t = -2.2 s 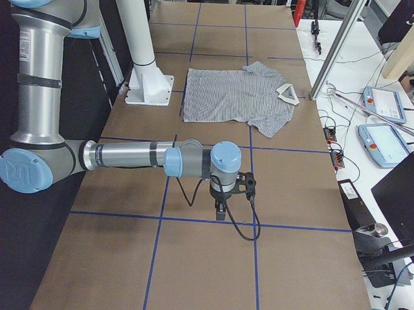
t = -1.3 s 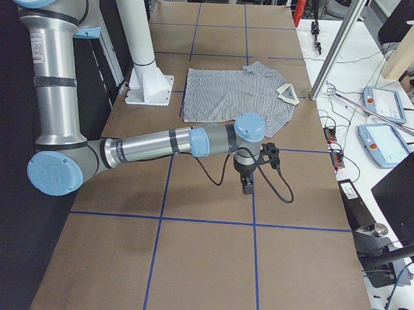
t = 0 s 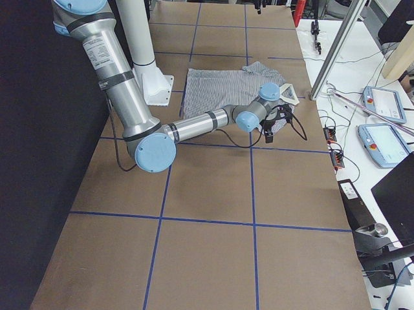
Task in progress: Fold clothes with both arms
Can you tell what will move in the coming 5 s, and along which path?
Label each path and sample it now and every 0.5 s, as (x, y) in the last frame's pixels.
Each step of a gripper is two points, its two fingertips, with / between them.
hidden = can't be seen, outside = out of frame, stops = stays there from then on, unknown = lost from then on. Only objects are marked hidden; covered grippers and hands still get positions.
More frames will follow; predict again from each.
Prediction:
robot's right gripper: (264, 126)/(268, 141) (268, 125)/(272, 138) (269, 128)/(273, 141) (268, 130)/(272, 142) (268, 134)/(270, 139) (270, 134)/(270, 135) (270, 122)/(270, 123) (266, 104)/(267, 105) (272, 101)/(273, 101) (272, 101)/(273, 103) (266, 90)/(269, 101)

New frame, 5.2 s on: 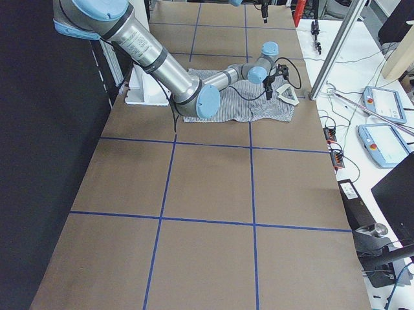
robot's left gripper: (266, 21)/(266, 27) (262, 44)/(263, 50) (258, 54)/(260, 61) (258, 59)/(260, 66) (258, 60)/(259, 66) (259, 64)/(259, 64) (262, 63)/(262, 64) (267, 69)/(267, 69) (264, 80)/(264, 80) (264, 84)/(264, 84) (265, 80)/(268, 86)
robot's right gripper: (264, 87)/(267, 99) (264, 89)/(264, 101) (267, 92)/(267, 105) (267, 93)/(267, 105) (267, 93)/(267, 106) (267, 94)/(267, 106) (267, 94)/(267, 107) (267, 94)/(267, 107) (267, 96)/(267, 108) stops

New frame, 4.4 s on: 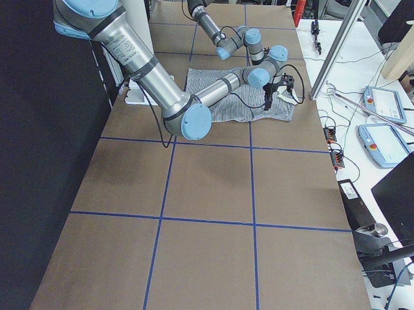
robot's left gripper: (263, 83)/(264, 84) (265, 81)/(268, 86) (261, 72)/(264, 79) (247, 51)/(247, 58) (237, 39)/(235, 44) (236, 37)/(234, 42) (237, 36)/(235, 40) (237, 35)/(236, 40) (237, 35)/(236, 40) (232, 41)/(233, 46) (206, 58)/(210, 64)
robot's right gripper: (266, 98)/(266, 110) (266, 98)/(266, 110) (263, 97)/(263, 109) (236, 107)/(233, 120) (203, 113)/(198, 125) (193, 113)/(189, 125) (191, 115)/(187, 125) (189, 118)/(187, 124) (188, 119)/(188, 120) (189, 114)/(189, 114) (191, 109)/(191, 109)

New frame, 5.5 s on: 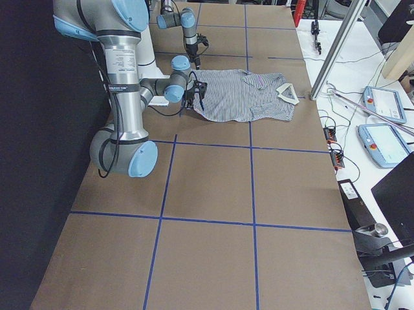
striped polo shirt: (239, 96) (239, 96) (239, 96) (239, 95) (239, 95) (237, 94) (228, 92) (220, 91) (229, 92) (236, 93) (240, 93)
robot's left gripper: (192, 64)/(196, 71) (190, 65)/(194, 72) (189, 66)/(193, 73) (189, 68)/(192, 73) (190, 71)/(190, 71) (189, 66)/(189, 66) (176, 54)/(176, 54) (173, 49)/(173, 49) (199, 46)/(199, 46) (225, 49)/(225, 49) (247, 54)/(247, 54)
robot's right gripper: (192, 108)/(192, 108) (193, 108)/(193, 108) (193, 107)/(193, 107) (193, 107)/(193, 107) (193, 107)/(193, 107) (188, 104)/(188, 104) (173, 97)/(173, 97) (173, 94)/(173, 94) (204, 96)/(204, 96) (238, 97)/(238, 97) (258, 100)/(258, 100)

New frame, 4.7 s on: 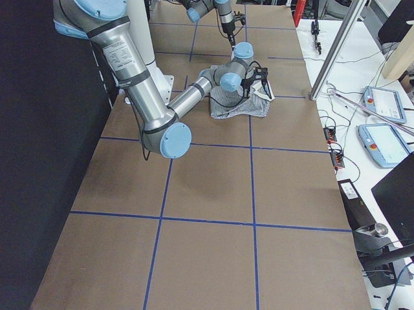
striped polo shirt: (239, 93) (241, 93) (242, 92) (243, 92) (243, 93) (243, 93) (243, 93) (243, 93) (243, 93) (243, 93) (233, 98)
robot's left gripper: (236, 51)/(236, 51) (252, 57)/(252, 57) (255, 60)/(255, 60) (257, 61)/(257, 61) (257, 60)/(258, 62) (256, 54)/(259, 60) (255, 52)/(258, 57) stops
robot's right gripper: (249, 97)/(249, 97) (262, 105)/(262, 105) (266, 110)/(266, 110) (267, 107)/(267, 107) (267, 105)/(266, 111) (260, 100)/(258, 113) (238, 101)/(234, 114) (224, 105)/(221, 117) (223, 110)/(220, 121) (222, 113)/(220, 119) (220, 116)/(220, 117)

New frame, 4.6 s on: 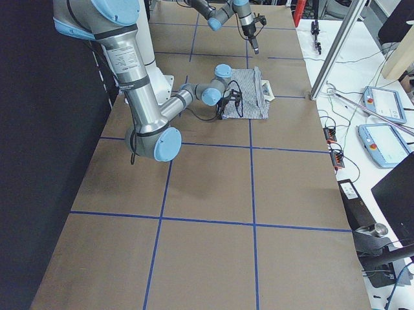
striped polo shirt: (243, 93) (230, 99) (218, 106) (209, 110) (205, 112) (202, 114) (202, 114) (203, 114) (203, 113) (204, 112) (208, 109)
robot's left gripper: (254, 50)/(257, 55) (254, 50)/(257, 55) (254, 49)/(257, 53) (252, 47)/(254, 52) (239, 56)/(243, 61) (210, 72)/(217, 77) (198, 76)/(205, 82) (197, 77)/(204, 83) (198, 80)/(200, 83) (201, 80)/(201, 80) (217, 72)/(217, 73)
robot's right gripper: (222, 114)/(221, 118) (219, 117)/(219, 117) (195, 120)/(195, 120) (166, 123)/(166, 124) (175, 108)/(171, 116) (201, 89)/(195, 102) (207, 87)/(201, 101) stops

